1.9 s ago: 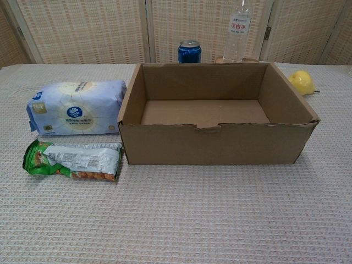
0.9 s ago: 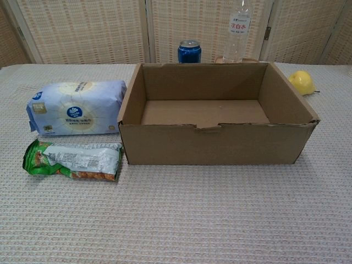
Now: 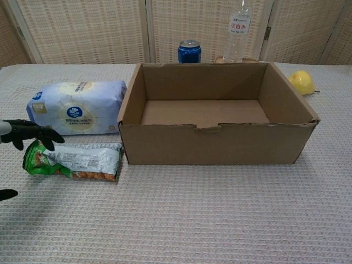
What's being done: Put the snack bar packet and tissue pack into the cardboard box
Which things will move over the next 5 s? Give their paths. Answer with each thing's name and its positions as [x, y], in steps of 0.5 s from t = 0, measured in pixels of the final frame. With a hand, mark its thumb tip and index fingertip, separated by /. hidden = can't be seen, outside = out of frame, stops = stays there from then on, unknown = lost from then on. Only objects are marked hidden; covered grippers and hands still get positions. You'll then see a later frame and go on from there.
green and silver snack bar packet: [73, 160] [73, 160] [73, 160] [71, 158] [57, 154] [52, 128] [115, 77] [177, 56] [191, 92] [179, 120] [176, 125]
left robot hand: [17, 193]/[64, 141] [42, 175]/[80, 133] [53, 170]/[84, 133] [57, 173]/[82, 144] [48, 167]/[62, 143] [30, 144]/[49, 114] [99, 92]/[114, 64] [163, 70]/[175, 44] [184, 83]/[202, 46] [145, 67]/[170, 20] [63, 92]/[96, 55]

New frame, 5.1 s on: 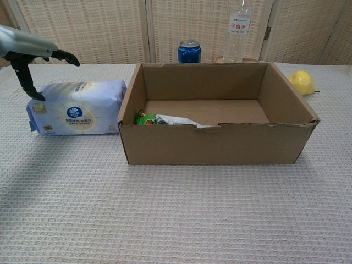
light blue tissue pack: [77, 108] [77, 108] [77, 108] [67, 107] [55, 82] [72, 30] [178, 21] [218, 43] [237, 105] stops
left robot hand: [45, 100]/[79, 65] [51, 113]/[79, 79] [64, 117]/[88, 83] [57, 112]/[74, 80] [45, 85]/[60, 54] [62, 30]/[74, 9] [161, 20]/[168, 0] [199, 50]/[206, 2] [175, 35]/[195, 0] outside outside

